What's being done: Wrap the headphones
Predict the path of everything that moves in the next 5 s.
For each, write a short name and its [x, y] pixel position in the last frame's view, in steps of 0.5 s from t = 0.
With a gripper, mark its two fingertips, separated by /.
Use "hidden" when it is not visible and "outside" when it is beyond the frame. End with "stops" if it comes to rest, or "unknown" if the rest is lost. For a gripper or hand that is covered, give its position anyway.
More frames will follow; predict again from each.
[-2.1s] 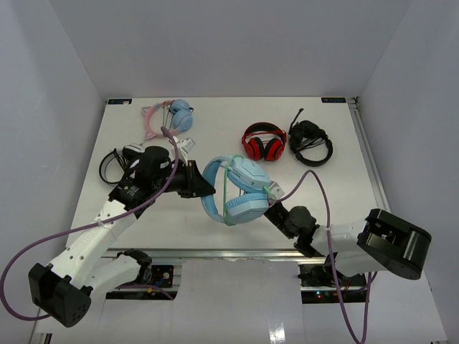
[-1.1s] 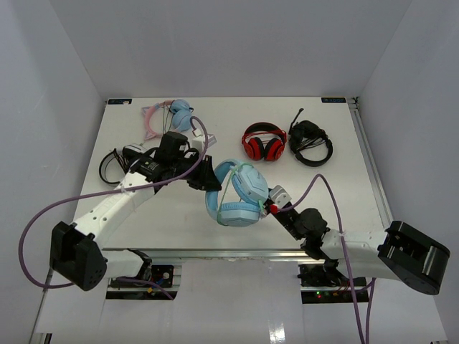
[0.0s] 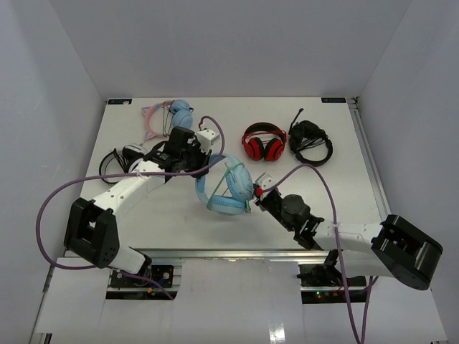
light blue headphones with green cable: [226, 185] [224, 189] [227, 190] [236, 183] [240, 171] [240, 162] [242, 149] [244, 141] [246, 140] [247, 138] [246, 143]
robot's left gripper: [206, 170]/[208, 171] [206, 178]/[208, 179] [212, 181]/[214, 182] [223, 189]/[224, 189] [211, 177]/[214, 177] [209, 170]/[211, 169] [211, 159]/[213, 159] [214, 152]/[216, 152] [216, 152]/[218, 151] [217, 150]/[220, 149] [218, 148]/[221, 148]
robot's right gripper: [250, 183]/[250, 183] [250, 186]/[250, 186] [246, 184]/[246, 184] [243, 184]/[243, 183] [243, 193]/[244, 193] [238, 203]/[243, 199] [231, 213]/[240, 200] [224, 219]/[230, 205] [221, 213]/[226, 201] [222, 211]/[225, 203] [225, 205]/[226, 204]

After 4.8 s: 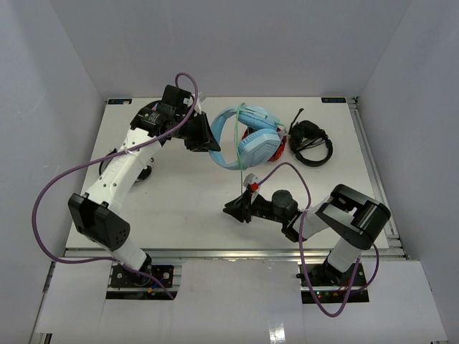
light blue headphones with green cable: [247, 137] [245, 151] [237, 181] [232, 180] [229, 173] [222, 179] [216, 183] [214, 184] [214, 181] stops
robot's left gripper: [218, 150]/[220, 149] [219, 158]/[221, 158] [213, 178]/[215, 179] [209, 169]/[210, 170] [204, 158]/[206, 159] [200, 162]/[202, 163] [187, 172]/[189, 173] [187, 175]/[189, 176] [186, 175]/[189, 176] [183, 174]/[189, 177] [176, 166]/[193, 173]
robot's right gripper: [223, 209]/[224, 205] [243, 192]/[244, 191] [253, 171]/[254, 171] [248, 158]/[248, 157] [249, 156]/[250, 155] [245, 158]/[245, 157] [230, 165]/[230, 165] [227, 167]/[228, 166] [227, 164]/[228, 164] [226, 161]/[228, 160] [225, 159]/[229, 156]

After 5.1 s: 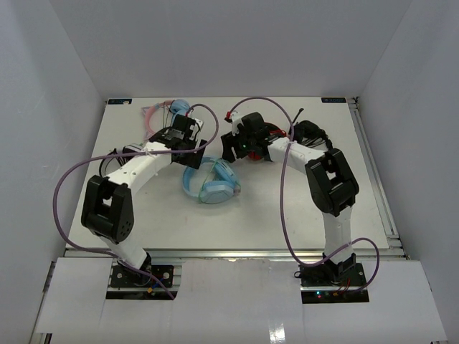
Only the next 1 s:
robot's left gripper: [172, 157]/[194, 164] [169, 136]/[194, 138] [180, 175]/[200, 177]
robot's right gripper: [223, 157]/[234, 150] [237, 137]/[258, 130] [261, 171]/[282, 166]

